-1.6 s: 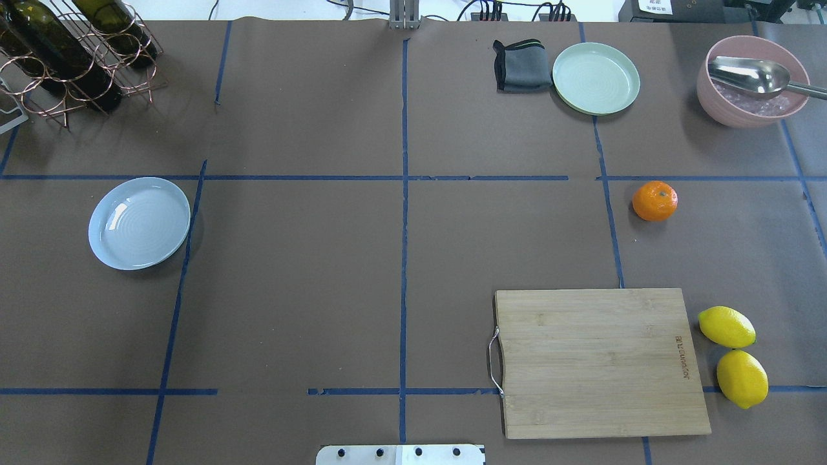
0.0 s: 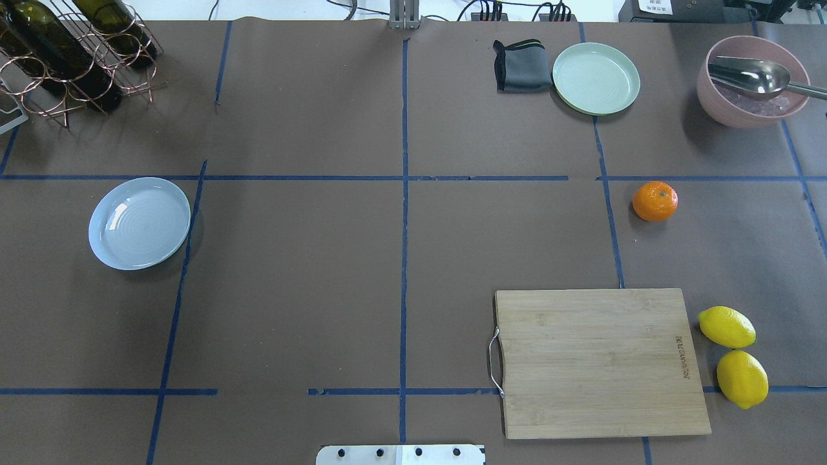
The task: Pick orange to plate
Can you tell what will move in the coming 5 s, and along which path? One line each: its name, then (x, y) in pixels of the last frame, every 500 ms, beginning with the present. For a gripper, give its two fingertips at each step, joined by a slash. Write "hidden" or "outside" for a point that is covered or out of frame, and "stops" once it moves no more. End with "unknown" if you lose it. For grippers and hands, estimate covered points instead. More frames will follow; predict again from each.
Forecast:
light blue plate: (140, 223) (140, 223) (140, 223) (140, 223) (140, 223) (151, 222) (180, 195) (265, 143) (377, 171) (403, 190) (404, 198)
robot's left gripper: outside (3, 204)/(50, 202) (59, 225)/(100, 220) (76, 224)/(113, 219) (88, 226)/(119, 223) (104, 226)/(105, 226) (113, 200)/(114, 200) (214, 153)/(215, 153) (332, 186)/(333, 185) (358, 205)/(362, 203) (322, 183)/(358, 173)
robot's right gripper: (825, 119)/outside (771, 114)/(819, 123) (759, 104)/(807, 115) (756, 100)/(804, 111) (756, 100)/(804, 111) (756, 100)/(804, 111) (755, 101)/(803, 112) (745, 105)/(794, 114) (743, 105)/(791, 114) (739, 108)/(788, 117) (704, 132)/(753, 138)

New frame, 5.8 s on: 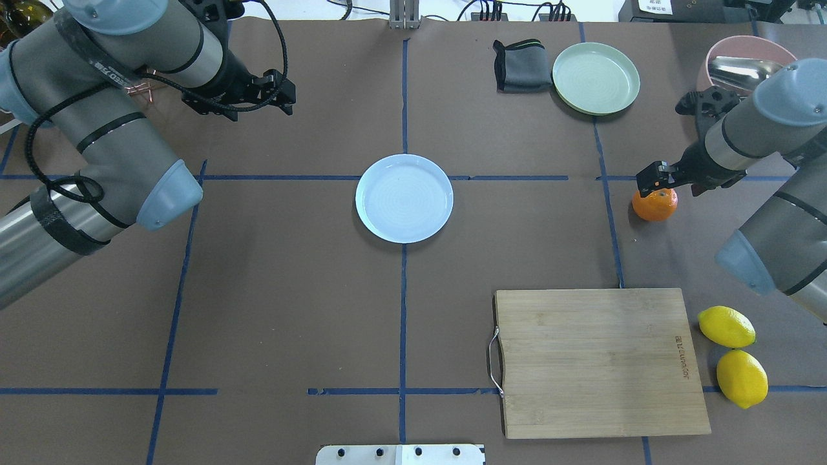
orange: (655, 200) (655, 200) (655, 200) (650, 194) (586, 162) (475, 170) (412, 195) stops
robot's left gripper: (237, 115)/(287, 109) (234, 112)/(284, 107) (234, 112)/(284, 107) (228, 106)/(278, 100) (182, 83)/(232, 84) (132, 67)/(184, 69) (118, 63)/(171, 65) (113, 63)/(166, 66) (39, 51)/(96, 62) outside outside
robot's right gripper: (641, 191)/(689, 190) (632, 200)/(678, 198) (628, 199)/(673, 196) (628, 193)/(665, 191) (578, 152)/(615, 154) (451, 162)/(489, 167) (395, 187)/(432, 191) (385, 174)/(431, 179) (452, 121)/(504, 124) (630, 92)/(688, 82) (812, 102)/outside

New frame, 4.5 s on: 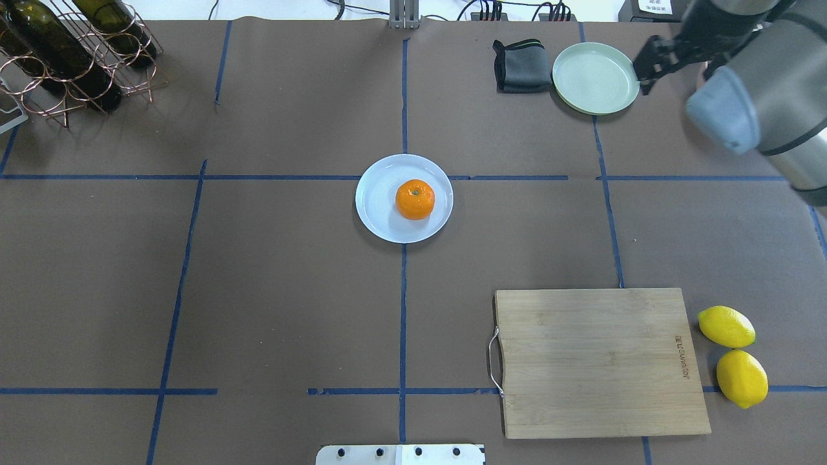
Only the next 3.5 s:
robot's right gripper: (640, 91)/(698, 81) (822, 105)/outside outside outside outside stops

